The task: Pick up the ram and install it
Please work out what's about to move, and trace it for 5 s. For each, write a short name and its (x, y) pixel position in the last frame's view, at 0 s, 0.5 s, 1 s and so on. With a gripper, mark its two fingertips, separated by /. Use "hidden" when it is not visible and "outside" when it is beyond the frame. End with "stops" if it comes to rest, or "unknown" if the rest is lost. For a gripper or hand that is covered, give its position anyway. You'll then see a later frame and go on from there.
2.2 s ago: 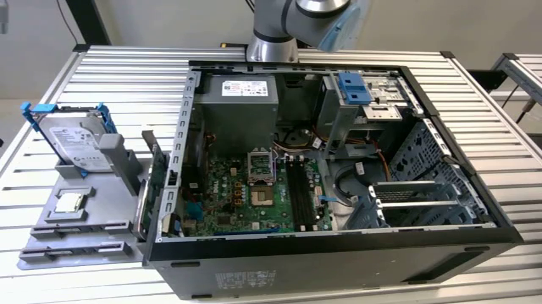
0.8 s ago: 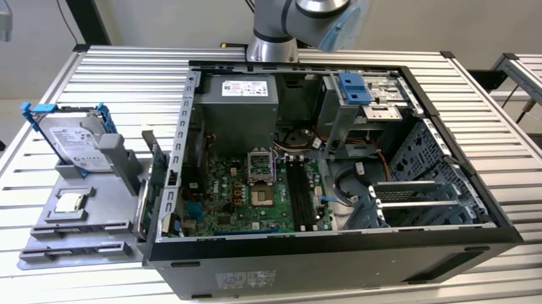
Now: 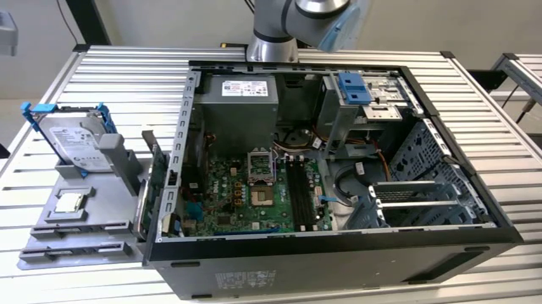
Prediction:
gripper: outside (0, 139)/outside (4, 143)/outside (8, 147)/outside (10, 149)/outside (14, 153)/outside (18, 156)/outside (23, 160)/outside (26, 163)/outside (29, 166)/outside (33, 171)/(1, 235)

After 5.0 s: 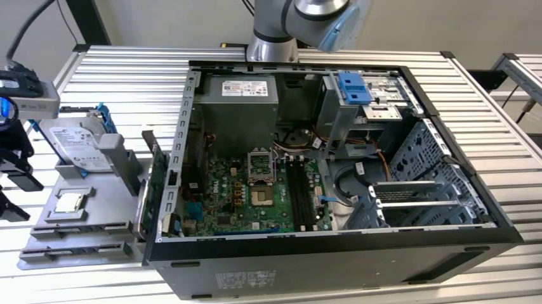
gripper: (33, 171)/(1, 235) (36, 175)/(5, 239) (39, 179)/(9, 242) (42, 183)/(13, 246) (45, 187)/(17, 249) (48, 192)/(20, 253) (48, 198)/(20, 261) (49, 204)/(21, 268) (51, 208)/(24, 271) (53, 210)/(28, 273) (57, 213)/(33, 275)

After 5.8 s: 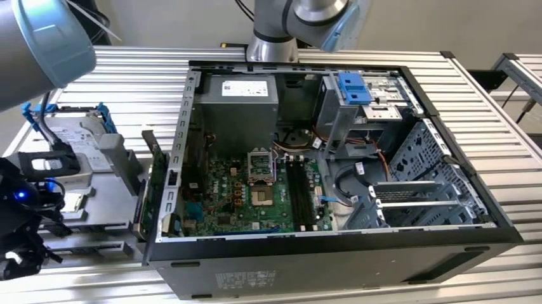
gripper: (62, 218)/(40, 279) (65, 221)/(44, 281) (67, 222)/(46, 282) (67, 222)/(46, 282) (67, 222)/(46, 282) (62, 253)/(62, 253) stops

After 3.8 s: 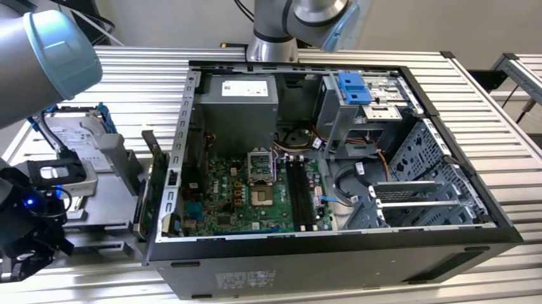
RAM stick: (75, 251) (74, 250) (73, 250) (73, 250) (72, 249) (64, 243) (56, 237) (48, 230) (40, 223) (31, 216) (21, 207)
gripper: (62, 253)/(62, 253) (62, 253)/(62, 253) (62, 253)/(62, 253) (62, 253)/(62, 253) (60, 251)/(60, 251) (51, 246)/(51, 246) (42, 239)/(42, 239) (32, 233)/(32, 233) (21, 225)/(21, 225) (9, 217)/(9, 217) outside

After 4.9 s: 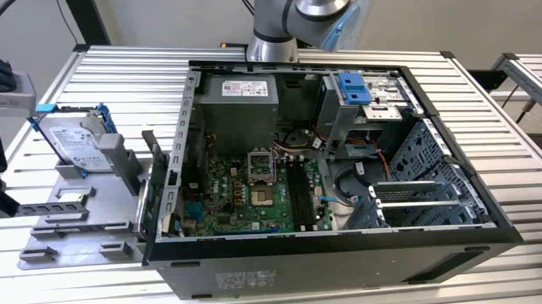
RAM stick: (24, 209) (9, 197) (1, 187) (0, 181) (0, 175) (0, 171) (0, 171) (3, 171) (14, 171) (27, 170) (40, 169)
gripper: outside outside outside outside outside outside outside outside outside (2, 171)/(2, 171) (16, 171)/(16, 171)

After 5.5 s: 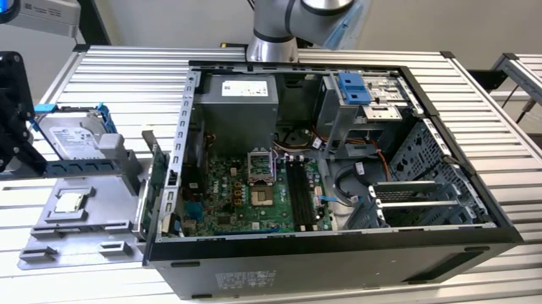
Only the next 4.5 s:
RAM stick: (53, 169) (65, 169) (76, 169) (86, 168) (96, 168) (107, 167) (119, 167) (134, 166) (150, 166) (166, 165)
gripper: (33, 170)/(33, 170) (43, 170)/(43, 170) (52, 169)/(52, 169) (63, 169)/(63, 169) (75, 168)/(75, 168) (88, 168)/(88, 168) (102, 167)/(102, 167) (117, 167)/(117, 167) (132, 166)/(132, 166) (152, 166)/(152, 166)

